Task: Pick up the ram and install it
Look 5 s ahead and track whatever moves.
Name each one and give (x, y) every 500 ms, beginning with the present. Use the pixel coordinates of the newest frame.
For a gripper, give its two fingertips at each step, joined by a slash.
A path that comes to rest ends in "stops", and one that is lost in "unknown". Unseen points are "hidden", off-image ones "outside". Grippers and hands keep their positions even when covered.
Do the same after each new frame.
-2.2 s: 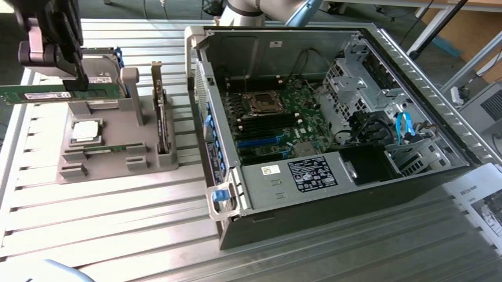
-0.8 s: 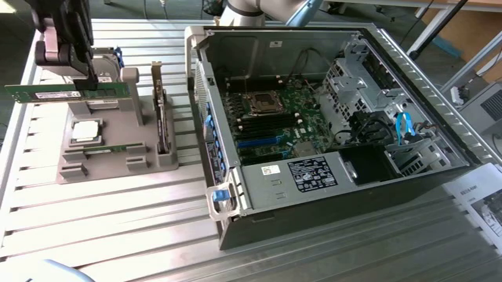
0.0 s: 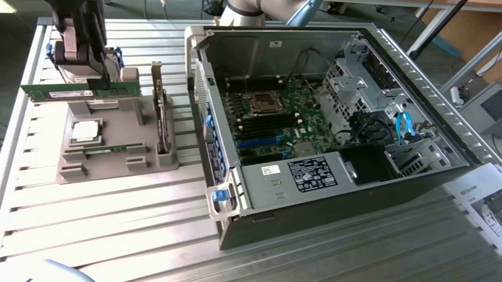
green RAM stick: (82, 92) (90, 91) (98, 91) (107, 90) (115, 90) (124, 89) (133, 88) (142, 88) (150, 87) (159, 87) (167, 87)
black robot gripper: (98, 88)/(100, 85) (106, 87)/(107, 84) (114, 87)/(115, 84) (122, 86)/(123, 83) (131, 86)/(132, 83) (140, 86)/(141, 82) (149, 85)/(150, 82) (158, 85)/(159, 82) (167, 84)/(168, 81) (176, 83)/(177, 80) (184, 83)/(185, 80)

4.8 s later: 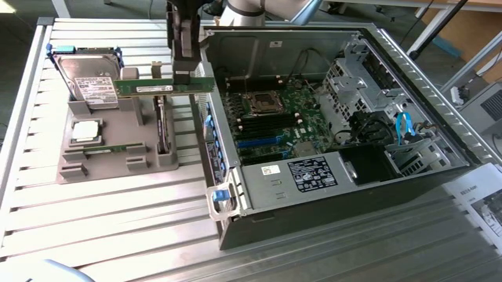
green RAM stick: (164, 87) (172, 86) (180, 86) (188, 85) (196, 85) (204, 85) (211, 85) (218, 84) (227, 84) (236, 83) (246, 82)
black robot gripper: (181, 83)/(182, 80) (188, 83)/(189, 80) (197, 82)/(197, 79) (206, 81)/(206, 78) (213, 81)/(213, 78) (222, 81)/(222, 78) (228, 81)/(228, 78) (236, 80)/(235, 77) (244, 80)/(243, 77) (253, 79)/(252, 76) (262, 79)/(262, 76)

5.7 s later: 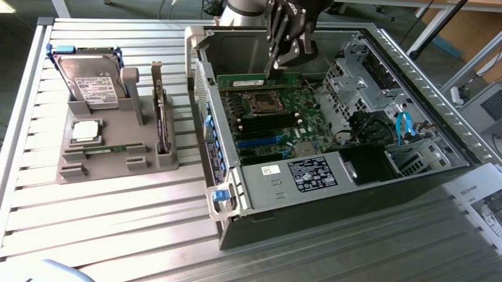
green RAM stick: (259, 81) (284, 80) (290, 80) (292, 80) (291, 81) (291, 82) (293, 82) stops
black robot gripper: (275, 78)/(275, 75) (302, 76)/(301, 73) (309, 76)/(308, 73) (310, 76)/(309, 73) (310, 78)/(308, 74) (309, 79)/(308, 75) (311, 79)/(309, 76) stops

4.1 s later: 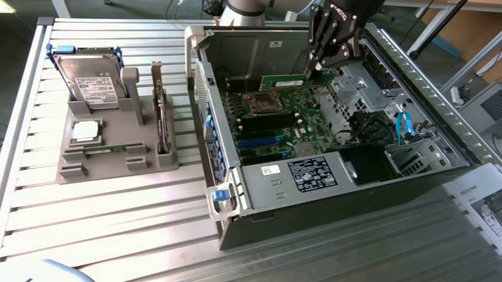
black robot gripper: (315, 78)/(314, 75) (314, 77)/(312, 74) (313, 75)/(311, 72) (312, 73)/(311, 70) (311, 71)/(309, 68) (309, 70)/(308, 67) (308, 70)/(307, 67) (308, 71)/(306, 68) stops

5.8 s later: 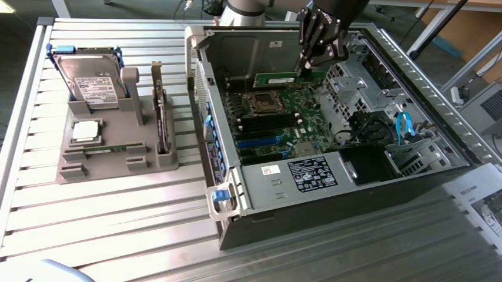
green RAM stick: (289, 79) (289, 79) (288, 81) (287, 84) (286, 87) (285, 90) (284, 92) (282, 95) (281, 98) stops
black robot gripper: (304, 76)/(303, 73) (304, 76)/(303, 73) (304, 78)/(302, 75) (303, 81)/(301, 78) (301, 84)/(300, 81) (300, 87)/(298, 84) (298, 90)/(297, 87) (297, 93)/(295, 89) (296, 95)/(294, 92) stops

